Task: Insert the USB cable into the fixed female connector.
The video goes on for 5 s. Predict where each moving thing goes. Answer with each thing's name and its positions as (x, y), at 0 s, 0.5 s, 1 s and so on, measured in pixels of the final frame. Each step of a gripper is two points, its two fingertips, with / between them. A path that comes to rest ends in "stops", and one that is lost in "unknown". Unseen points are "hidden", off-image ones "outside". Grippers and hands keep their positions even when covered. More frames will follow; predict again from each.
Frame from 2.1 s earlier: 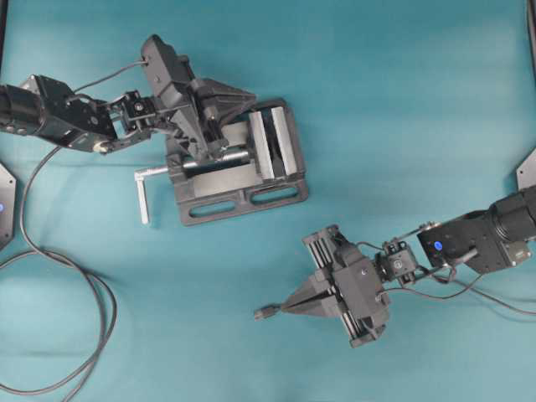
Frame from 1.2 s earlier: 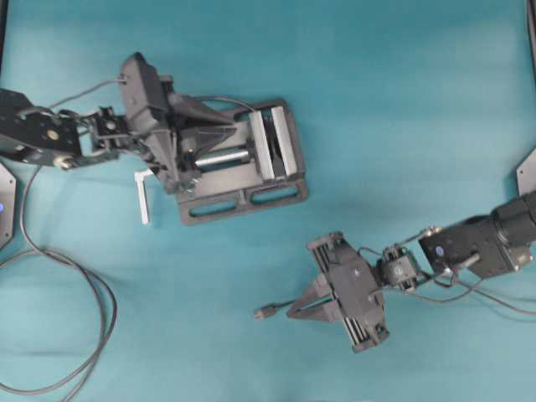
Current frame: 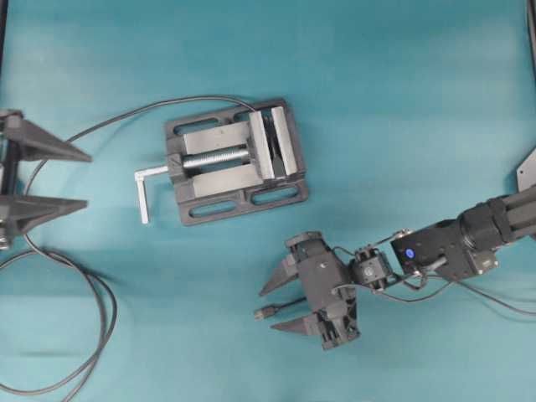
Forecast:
black USB cable plug: (266, 312) (266, 312) (266, 311) (267, 311) (269, 311) (269, 305) (269, 280) (275, 252) (274, 232) (284, 215) (288, 208)
robot's left gripper: (83, 154)/(78, 214) (78, 162)/(73, 219) stops
robot's right gripper: (269, 334)/(255, 293) (269, 325)/(259, 298) (271, 326)/(262, 301) (273, 323)/(266, 304) (277, 322)/(271, 307) (274, 318)/(269, 303) (265, 284)/(265, 269) (276, 255)/(282, 242) (270, 238)/(280, 227) (279, 221)/(292, 213) (284, 216)/(299, 210)

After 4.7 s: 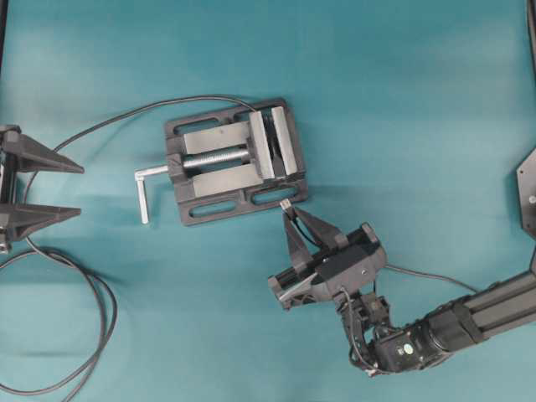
black USB cable plug: (289, 210) (287, 206) (284, 199) (286, 193) (287, 190) (286, 188) (284, 186) (283, 185) (283, 184) (282, 182) (281, 179)
robot's right gripper: (285, 217)/(299, 209) (282, 211)/(296, 205) (278, 204)/(293, 198) (281, 198)/(296, 194) (282, 195)/(297, 191) (280, 193)/(295, 188) (278, 191)/(293, 187) (277, 189)/(292, 185) (276, 187)/(291, 183) (275, 181)/(291, 177) (276, 176)/(291, 173)

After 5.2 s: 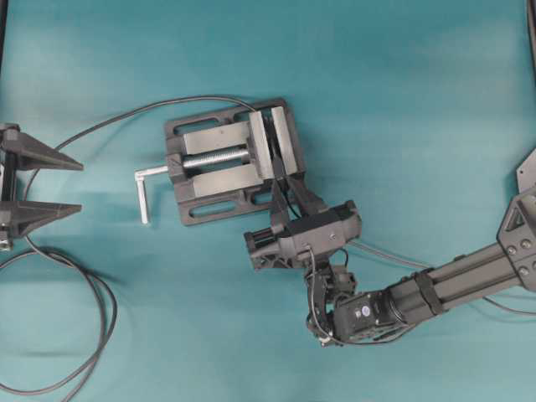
robot's right gripper: (276, 173)/(291, 170) (277, 173)/(292, 169) (276, 174)/(291, 170) (275, 175)/(290, 170) (274, 175)/(292, 170) (268, 174)/(297, 167) (267, 174)/(297, 166) (269, 179)/(299, 171) (270, 193)/(301, 184) (262, 202)/(313, 185) (275, 209)/(325, 187)

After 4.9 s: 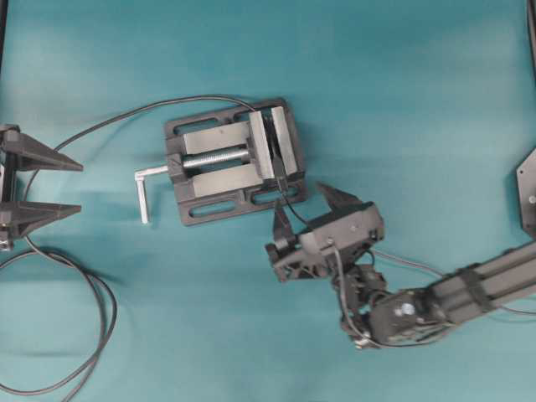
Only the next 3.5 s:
robot's right gripper: (274, 200)/(324, 181) (303, 226)/(346, 194) (357, 207)/(389, 164) (421, 164)/(442, 119) (441, 179)/(451, 129) (440, 195)/(444, 142) (446, 237)/(439, 183) (448, 240)/(439, 185)

